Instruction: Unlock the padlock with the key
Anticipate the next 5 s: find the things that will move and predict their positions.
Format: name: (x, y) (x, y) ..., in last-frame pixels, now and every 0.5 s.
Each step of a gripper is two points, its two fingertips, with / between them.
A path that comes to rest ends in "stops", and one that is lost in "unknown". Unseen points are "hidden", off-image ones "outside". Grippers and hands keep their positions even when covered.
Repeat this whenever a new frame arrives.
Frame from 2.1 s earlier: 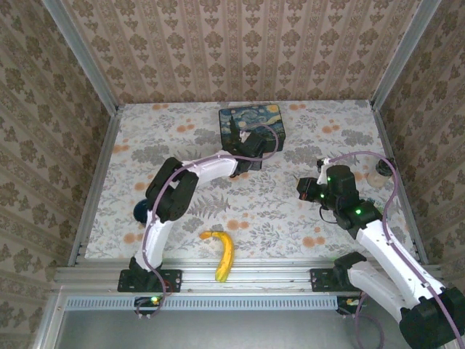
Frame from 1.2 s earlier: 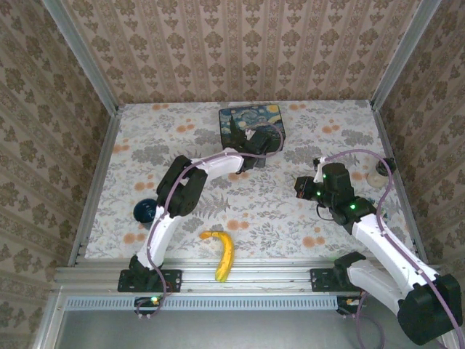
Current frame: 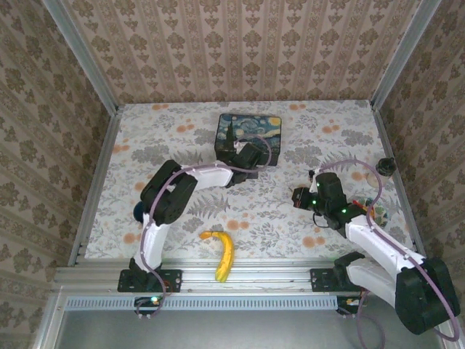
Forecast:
Starry Night tin box: (248, 139) (247, 159) (250, 159) (260, 151) (259, 150) (258, 147) (256, 145) stops
small key: (291, 190) (281, 204) (276, 198) (289, 200) (282, 196) (277, 195) (278, 190) (279, 185) (289, 182) (301, 186) (299, 189)
robot's left gripper: (245, 167)/(251, 167) (243, 188)/(249, 188) (245, 189)/(251, 189) (270, 181)/(275, 181) (272, 180)/(277, 178) (273, 176)/(277, 173) (273, 174)/(276, 171) (275, 171)/(275, 171) (267, 179)/(281, 169) (262, 175)/(282, 169) (248, 173)/(267, 168)
robot's right gripper: (293, 193)/(294, 193) (283, 207)/(283, 207) (276, 199)/(276, 199) (292, 204)/(292, 204) (284, 199)/(284, 199) (278, 197)/(279, 197) (281, 194)/(282, 194) (281, 188)/(281, 188) (293, 185)/(293, 185) (304, 190)/(305, 190) (301, 193)/(301, 194)

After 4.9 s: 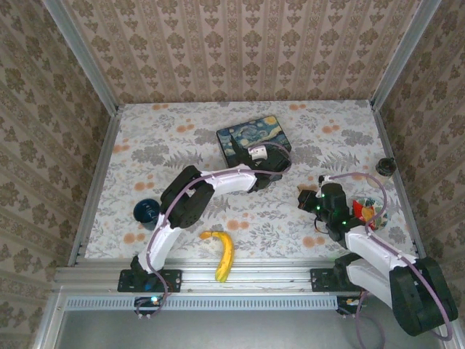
small key: (299, 188) (298, 189) (298, 189) (298, 189) (297, 188) (297, 187) (296, 188) (294, 190) (292, 196) (290, 195) (283, 188)
robot's left gripper: (252, 173)/(272, 168) (252, 177)/(271, 175) (254, 177)/(271, 175) (256, 168)/(270, 168) (254, 172)/(266, 172) (255, 175)/(265, 175) (255, 174)/(264, 174) (258, 172)/(264, 172) (261, 175)/(267, 174) (269, 175)/(275, 173) (271, 174)/(276, 172)
robot's right gripper: (301, 193)/(302, 193) (300, 194)/(300, 194) (300, 193)/(300, 193) (300, 193)/(300, 193) (299, 192)/(300, 192) (299, 192)/(299, 192) (298, 191)/(299, 191) (295, 192)/(296, 192) (293, 200)/(294, 200) (293, 197)/(293, 197) (285, 191)/(285, 191)

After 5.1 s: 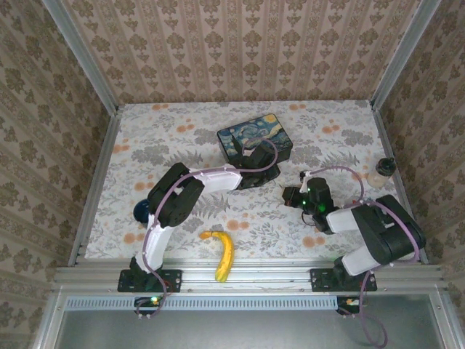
robot's right gripper: (284, 190)/(284, 190) (281, 186)/(281, 186) (279, 184)/(280, 184) (279, 183)/(280, 184) (279, 183)/(280, 183) (279, 183)/(279, 183) (279, 182)/(280, 182) (281, 181)/(281, 181) stops

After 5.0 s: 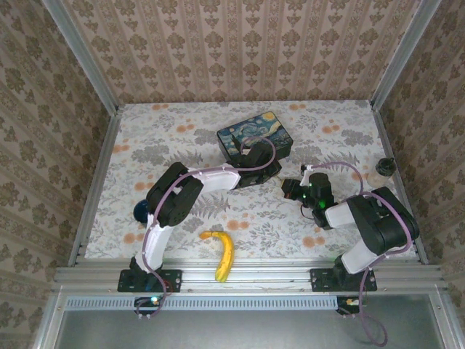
Starry Night tin box: (254, 141) (254, 141) (254, 141) (255, 140) (253, 139) (253, 139) (253, 138) (252, 137) (251, 136) (247, 135) (246, 134)
small key: (281, 180) (281, 179) (281, 178) (281, 177) (280, 175) (280, 173) (280, 171) (280, 170) (279, 169) (276, 166) (276, 164)
robot's left gripper: (274, 172)/(278, 168) (274, 172)/(278, 168) (274, 172)/(279, 168) (275, 171)/(279, 168) (274, 169)/(278, 165) (275, 168)/(279, 164) (275, 167)/(279, 163) (275, 167)/(279, 163) (275, 164)/(278, 160) (271, 160)/(275, 156) (270, 159)/(273, 155)
robot's right gripper: (283, 181)/(283, 181) (283, 181)/(283, 181) (283, 179)/(283, 180) (283, 179)/(283, 179) (281, 176)/(282, 177) (282, 175)/(282, 175) (281, 174)/(282, 174) (281, 174)/(282, 174) (280, 170)/(280, 170) (276, 167)/(276, 167) (274, 165)/(274, 165)

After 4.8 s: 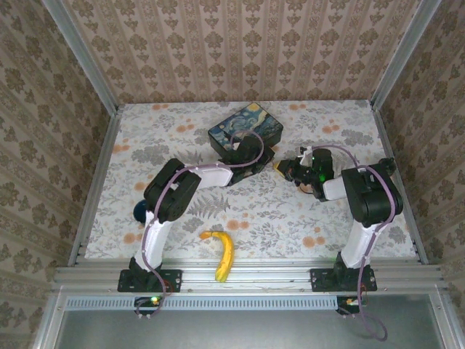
Starry Night tin box: (246, 134) (248, 134) (249, 135) (252, 137) (256, 139) (261, 141) (265, 143) stops
small key: (275, 164) (276, 163) (276, 162) (277, 166) (278, 168) (280, 168) (283, 170) (284, 176) (281, 181) stops
robot's left gripper: (270, 159)/(273, 155) (273, 160)/(276, 156) (273, 160)/(276, 157) (273, 166)/(275, 164) (277, 168)/(278, 167) (278, 170)/(279, 169) (280, 173)/(281, 171) (278, 176)/(279, 175) stops
robot's right gripper: (274, 165)/(274, 166) (277, 162)/(277, 162) (278, 162)/(278, 162) (278, 170)/(278, 170) (278, 170)/(284, 173) (280, 167)/(286, 170) (282, 170)/(286, 173) (287, 176)/(293, 176) (285, 188)/(292, 187) stops

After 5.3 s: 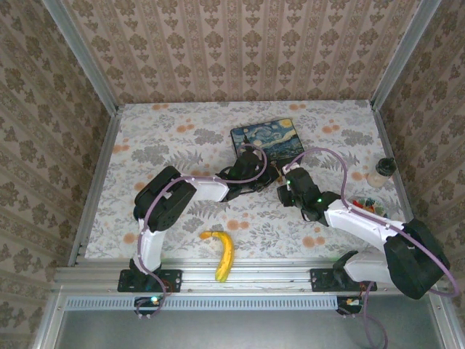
Starry Night tin box: (267, 145) (267, 145) (267, 145) (267, 145) (264, 144) (261, 143) (258, 142) (257, 142) (254, 140) (252, 140) (250, 140)
small padlock: (277, 172) (276, 171) hidden hidden hidden hidden hidden hidden hidden hidden (258, 166)
small key: (280, 180) (279, 178) hidden hidden hidden hidden hidden hidden hidden hidden (262, 170)
robot's left gripper: (277, 176)/(278, 175) (277, 176)/(278, 175) (276, 176)/(277, 175) (274, 175)/(276, 174) (273, 174)/(274, 173) (268, 173)/(269, 172) (264, 172)/(265, 170) (263, 170)/(264, 169) stops
robot's right gripper: (282, 190)/(289, 187) (283, 189)/(289, 187) (279, 179)/(285, 177) (275, 182)/(281, 179) (274, 181)/(279, 178) (271, 184)/(277, 181) (264, 182)/(270, 178) (262, 177)/(267, 174) (264, 175)/(267, 174) (264, 174)/(265, 174) (266, 172)/(266, 172)

